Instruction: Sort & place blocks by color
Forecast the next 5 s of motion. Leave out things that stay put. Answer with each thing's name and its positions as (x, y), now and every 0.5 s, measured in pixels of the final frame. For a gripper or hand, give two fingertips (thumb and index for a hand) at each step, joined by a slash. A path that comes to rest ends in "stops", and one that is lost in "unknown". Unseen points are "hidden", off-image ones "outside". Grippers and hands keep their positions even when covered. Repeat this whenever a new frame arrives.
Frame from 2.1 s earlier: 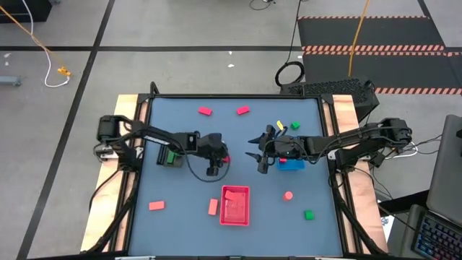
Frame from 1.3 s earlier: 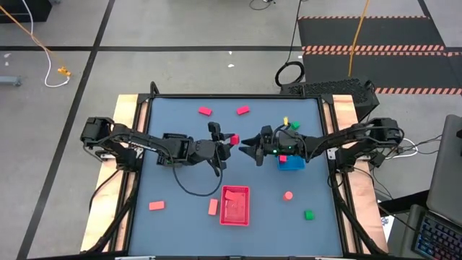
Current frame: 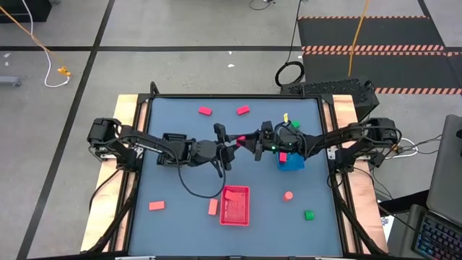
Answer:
red cube: (240, 141) (242, 139) (255, 139) (286, 138) (287, 145) (290, 149) stops
robot's left gripper: (242, 138)/(243, 144) (240, 130)/(245, 144) (235, 122)/(242, 135) (236, 124)/(242, 135) (246, 132)/(250, 141) (245, 138)/(249, 147) (245, 135)/(249, 145) stops
robot's right gripper: (238, 137)/(240, 133) (238, 139)/(240, 136) (252, 141)/(253, 137) (281, 139)/(284, 135) (283, 144)/(287, 139) (281, 143)/(286, 138) (285, 122)/(290, 117) (288, 111)/(293, 106) (293, 117)/(298, 113) (293, 124)/(300, 118) (289, 127)/(298, 120)

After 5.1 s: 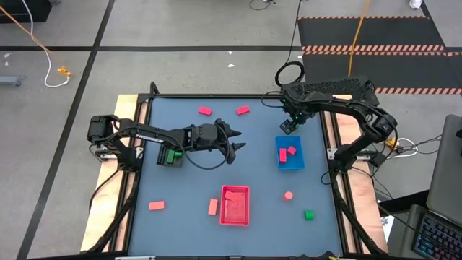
green cube: (295, 125) hidden hidden hidden (265, 130) (256, 142) (260, 144) (262, 144) (260, 145) stops
robot's left gripper: (242, 134)/(246, 143) (242, 134)/(246, 144) (241, 135)/(245, 145) (241, 134)/(245, 144) (241, 134)/(245, 144) (241, 134)/(244, 145) (244, 135)/(247, 146) (247, 145)/(247, 156) (247, 144)/(247, 154) (251, 148)/(251, 158) (251, 144)/(252, 154)
robot's right gripper: (289, 127)/(298, 120) (291, 129)/(298, 124) (293, 127)/(296, 123) (280, 122)/(283, 118) (261, 136)/(261, 131) (255, 147)/(254, 140) (257, 150)/(257, 143) (259, 148)/(258, 142) (256, 149)/(255, 144) stops

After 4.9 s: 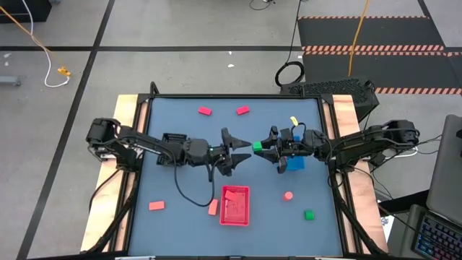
green cube: (257, 147) (257, 147) (256, 148) (255, 149) (255, 149) (254, 149) (247, 145) (238, 140) (235, 139) stops
robot's left gripper: (251, 144)/(251, 154) (253, 146)/(254, 156) (262, 149)/(261, 159) (259, 142)/(260, 152) (259, 147)/(260, 152) (258, 146)/(259, 152) (252, 140)/(253, 145) (236, 132)/(240, 137) (237, 132)/(240, 138) (237, 134)/(240, 140) (235, 130)/(239, 136)

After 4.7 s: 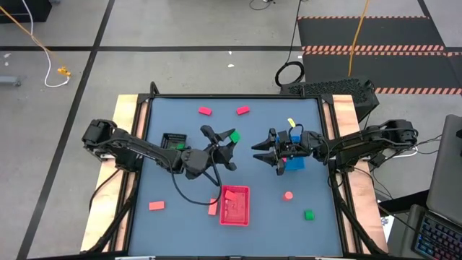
green cube: (235, 136) (233, 137) (232, 146) (217, 145) (200, 144) hidden hidden hidden hidden hidden hidden
robot's left gripper: (236, 131)/(239, 137) (235, 131)/(238, 137) (235, 140)/(238, 146) (218, 141)/(221, 147) (198, 139)/(201, 144) (182, 139)/(187, 143) (170, 141)/(176, 144) (168, 141)/(178, 146) (168, 140)/(181, 148) (193, 134)/(203, 142) (217, 135)/(224, 144)

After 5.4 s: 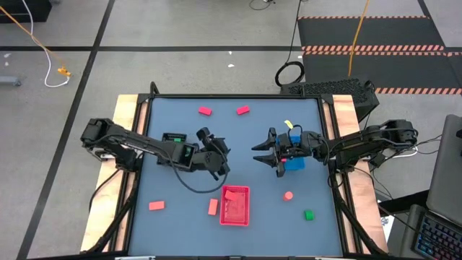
robot's left gripper: (225, 138)/(231, 148) (230, 143)/(234, 153) (237, 124)/(240, 134) (233, 98)/(237, 105) (241, 100)/(243, 104) (238, 108)/(241, 112) (235, 107)/(238, 111) (234, 107)/(236, 111) (237, 88)/(239, 93) (219, 99)/(221, 103) (220, 104)/(221, 108)
robot's right gripper: (253, 157)/(252, 149) (252, 159)/(251, 151) (252, 156)/(252, 149) (252, 145)/(252, 138) (252, 146)/(252, 138) (252, 147)/(252, 139) (252, 147)/(252, 139) (252, 148)/(253, 140) (255, 148)/(256, 141) (253, 120)/(256, 113) (242, 108)/(243, 101)

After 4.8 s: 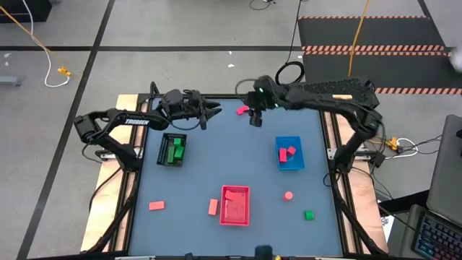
red rectangular block: (243, 110) (243, 110) (243, 110) (242, 108) (243, 107) (256, 112) (279, 142) (286, 158) hidden hidden (293, 160)
hand on the right: outside (269, 253)/(269, 233) (266, 251)/(267, 232) (264, 249)/(265, 231) (264, 251)/(266, 235) (269, 259)/(274, 247) outside outside outside outside outside
robot's left gripper: (221, 105)/(222, 109) (214, 98)/(215, 102) (214, 96)/(214, 101) (217, 104)/(217, 108) (217, 105)/(217, 109) (216, 102)/(216, 106) (208, 92)/(210, 95) (210, 93)/(211, 97) (215, 99)/(216, 103) (220, 119)/(219, 124) (232, 143)/(231, 149)
robot's right gripper: (243, 110)/(244, 103) (244, 104)/(244, 95) (244, 114)/(244, 105) (242, 114)/(242, 106) (242, 111)/(242, 109) (257, 114)/(257, 112) (285, 138)/(286, 136) (295, 157)/(296, 156) (291, 159)/(297, 154) (288, 172)/(291, 165) (294, 188)/(296, 179)

